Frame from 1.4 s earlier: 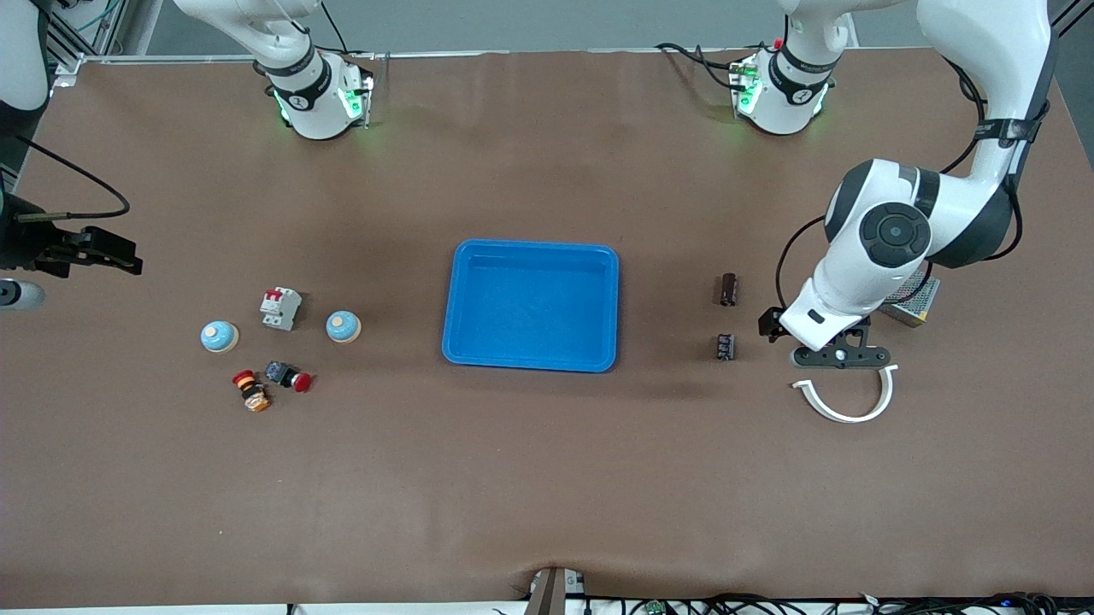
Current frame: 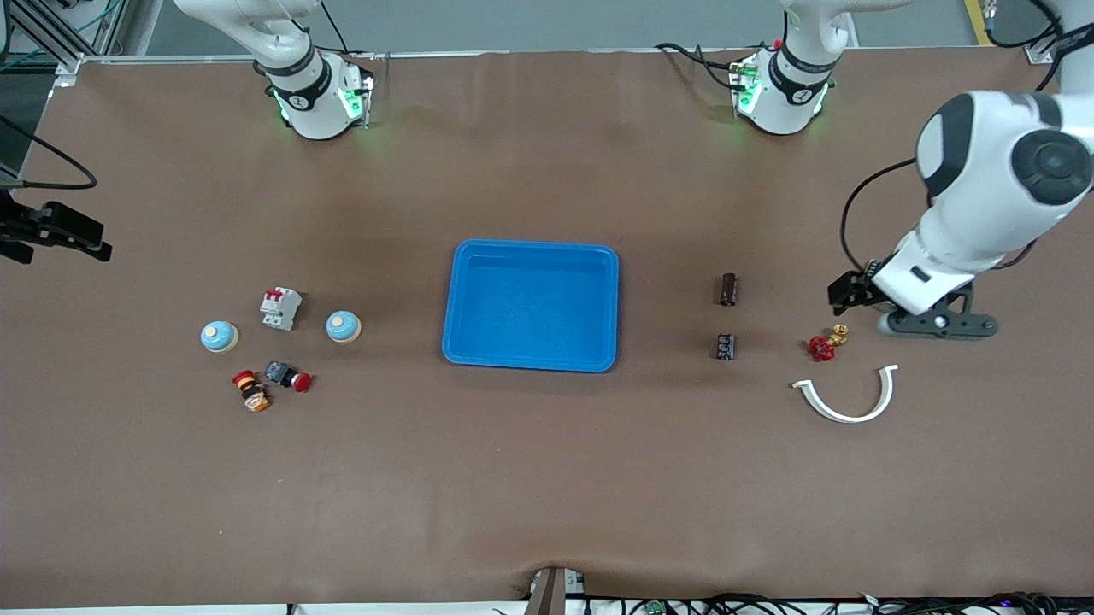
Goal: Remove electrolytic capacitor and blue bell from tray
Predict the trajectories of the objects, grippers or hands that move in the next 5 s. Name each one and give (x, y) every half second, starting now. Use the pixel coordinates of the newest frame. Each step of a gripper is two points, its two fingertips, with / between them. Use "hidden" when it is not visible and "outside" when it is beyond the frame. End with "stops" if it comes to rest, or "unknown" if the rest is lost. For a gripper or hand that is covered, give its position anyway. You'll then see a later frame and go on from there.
robot's left gripper: (841, 310)/(900, 313) (896, 257)/(961, 262) (926, 228)/(994, 233) (899, 233)/(964, 238) (804, 267)/(864, 267) (807, 269)/(866, 268) (807, 270)/(867, 270) (939, 222)/(1004, 228) (916, 223)/(983, 230) (960, 185)/(1038, 193) (958, 236)/(1037, 242)
robot's right gripper: (32, 257)/(105, 254) (15, 249)/(90, 248) (28, 270)/(101, 268) (37, 273)/(109, 271) (38, 267)/(110, 265) (42, 247)/(113, 245) (48, 241)/(118, 239) stops

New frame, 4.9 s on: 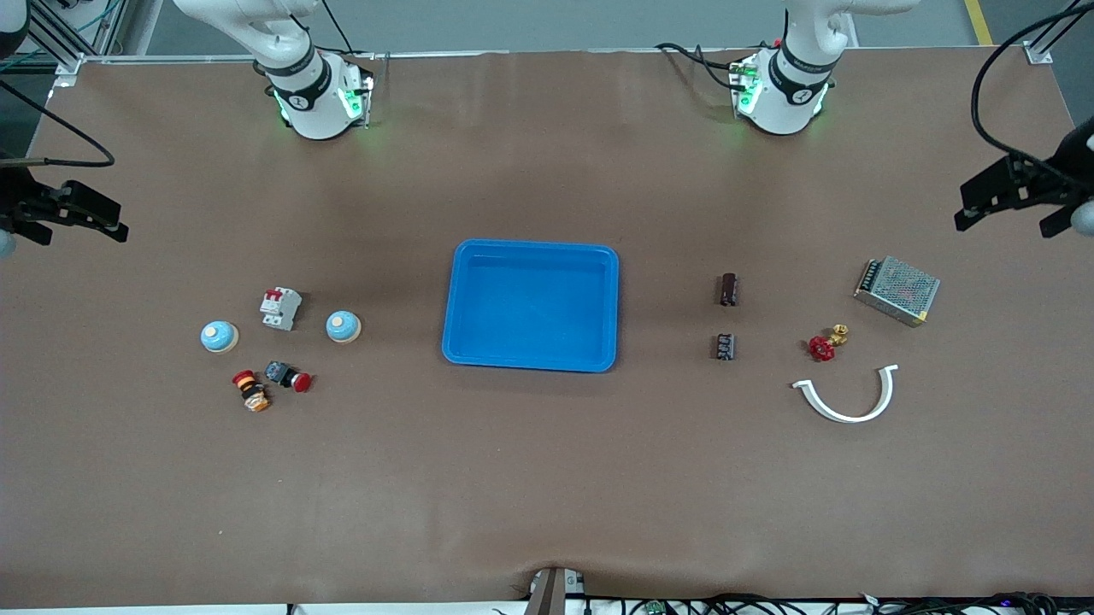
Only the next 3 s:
robot's left gripper: (960, 224)/(1039, 230) (961, 256)/(1040, 264) (928, 250)/(1006, 262) (929, 231)/(1007, 244) (948, 230)/(1027, 238) (942, 234)/(1020, 240) (917, 241)/(995, 249)
robot's right gripper: (53, 239)/(123, 236) (53, 239)/(124, 236) (46, 239)/(118, 236) (49, 240)/(121, 237) (47, 240)/(119, 237) (27, 237)/(100, 236) (29, 238)/(102, 236)

